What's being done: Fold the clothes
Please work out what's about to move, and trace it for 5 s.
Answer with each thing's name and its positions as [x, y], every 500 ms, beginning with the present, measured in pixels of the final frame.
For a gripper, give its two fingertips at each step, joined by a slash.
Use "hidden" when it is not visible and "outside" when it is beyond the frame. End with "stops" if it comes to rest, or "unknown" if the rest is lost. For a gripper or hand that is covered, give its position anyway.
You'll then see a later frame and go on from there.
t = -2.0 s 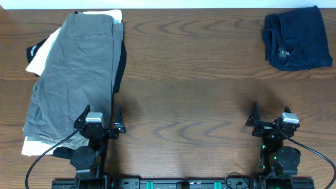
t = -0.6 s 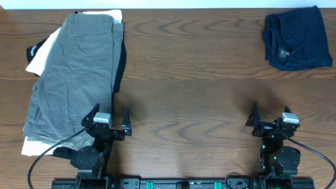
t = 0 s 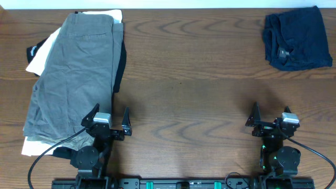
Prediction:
robot's left gripper: [101, 104]/[128, 107] [101, 104]/[128, 107] [101, 104]/[128, 107] [101, 104]/[128, 107] [101, 104]/[128, 107] [101, 103]/[128, 106] [99, 86]/[127, 88] [105, 80]/[132, 83] [109, 76]/[135, 78] [107, 53]/[133, 52] [98, 37]/[121, 33]
robot's right gripper: [255, 103]/[284, 107] [255, 103]/[284, 107] [255, 103]/[284, 107] [255, 103]/[284, 107] [249, 103]/[277, 103] [245, 103]/[275, 100] [242, 87]/[272, 82] [237, 71]/[264, 65] [232, 71]/[258, 64] [236, 57]/[263, 51] [234, 57]/[258, 54]

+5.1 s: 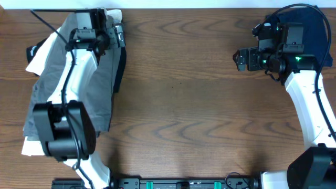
grey shorts: [77, 83] [77, 83] [77, 83] [77, 83] [77, 83] [94, 78] [143, 74] [165, 84] [194, 94] [197, 96] [197, 96]
robot's left gripper: [98, 37]/[121, 34] [98, 43]/[117, 41] [100, 46]/[115, 44] [104, 49]/[113, 48] [105, 43]/[106, 43] [113, 24]/[113, 24] [173, 33]/[174, 33] [211, 51]/[212, 51] [226, 62]/[233, 67] [172, 87]/[186, 93] [162, 118]/[174, 123]
robot's right gripper: [233, 57]/[258, 53] [233, 58]/[256, 55] [233, 58]/[256, 55] [233, 58]/[256, 55] [233, 58]/[256, 55] [234, 58]/[255, 55] [257, 58]/[283, 57] [261, 60]/[288, 61] [261, 60]/[288, 61] [259, 67]/[286, 68] [256, 68]/[282, 70]

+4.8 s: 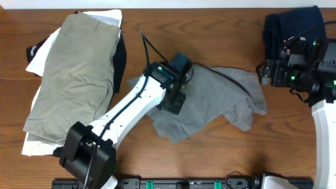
robot's left gripper: [163, 103]/[177, 108] [161, 127]/[173, 130] [158, 132]/[173, 134] [161, 135]/[176, 139] [169, 140]/[175, 142] [168, 132]/[169, 133] [168, 74]/[168, 74] [152, 93]/[161, 94] [156, 132]/[174, 137] [159, 132]/[176, 138] [166, 136]/[175, 140]
robot's right gripper: [256, 68]/[282, 70] [256, 67]/[282, 69] [254, 65]/[280, 67] [253, 65]/[278, 67] [252, 65]/[277, 66] [252, 67]/[276, 68] [250, 83]/[272, 87] [246, 89]/[270, 94] [246, 85]/[271, 90] [246, 85]/[270, 90] [244, 84]/[268, 88]

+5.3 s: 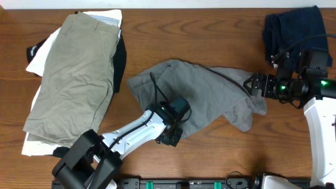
robot's left gripper: [169, 140]/[169, 140] [181, 122]/[181, 123] [174, 76]/[175, 76] [162, 66]/[163, 67] [156, 84]/[163, 85] [154, 91]/[171, 100] [157, 104]/[172, 112] [176, 121]/[177, 122] [174, 125]/[185, 138] [176, 121]/[185, 138] [172, 122]/[180, 137]
robot's right gripper: [244, 83]/[267, 88] [244, 83]/[267, 87] [245, 87]/[266, 92] [245, 90]/[267, 95] [245, 90]/[268, 95] [245, 88]/[269, 92] stops

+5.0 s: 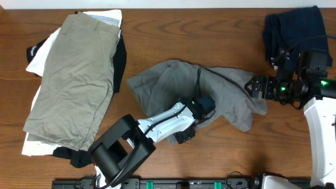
grey shorts: [197, 96] [197, 96] [197, 95] [197, 95] [197, 96] [197, 96] [197, 96] [198, 94] [198, 87] [197, 83] [196, 82]
robot's left gripper: [172, 122]/[180, 137] [175, 129]/[175, 129] [176, 96]/[178, 97] [177, 97]/[178, 97] [181, 110]/[190, 122] [181, 122]/[188, 135] [180, 124]/[180, 125] [183, 110]/[183, 111] [164, 81]/[164, 81] [151, 66]/[152, 67] [151, 66]/[151, 66]
robot's right gripper: [245, 86]/[269, 90] [245, 86]/[269, 90] [245, 88]/[269, 92] [245, 88]/[269, 93] [245, 88]/[269, 92] [245, 88]/[269, 92] [245, 88]/[269, 92] [244, 93]/[268, 97] [237, 102]/[259, 106] [237, 102]/[260, 105] [233, 109]/[251, 117]

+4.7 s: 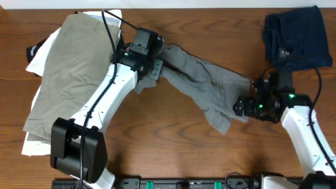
grey shorts: [196, 82] [196, 82] [196, 82] [200, 81] [215, 91] [224, 97] [224, 97] [224, 97] [224, 97] [223, 95] [219, 93]
robot's left gripper: [151, 66]/[151, 66] [151, 66]/[151, 66] [151, 65]/[151, 66] [142, 52]/[143, 53] [135, 53]/[136, 54] [165, 87]/[173, 94] [207, 101]/[215, 118] [209, 98]/[221, 112] [209, 95]/[225, 112] [170, 72]/[189, 82] [150, 73]/[169, 81]
robot's right gripper: [234, 108]/[255, 112] [234, 107]/[247, 114] [238, 106]/[238, 106] [258, 68]/[258, 68] [266, 58]/[266, 58] [265, 59]/[265, 59] stops

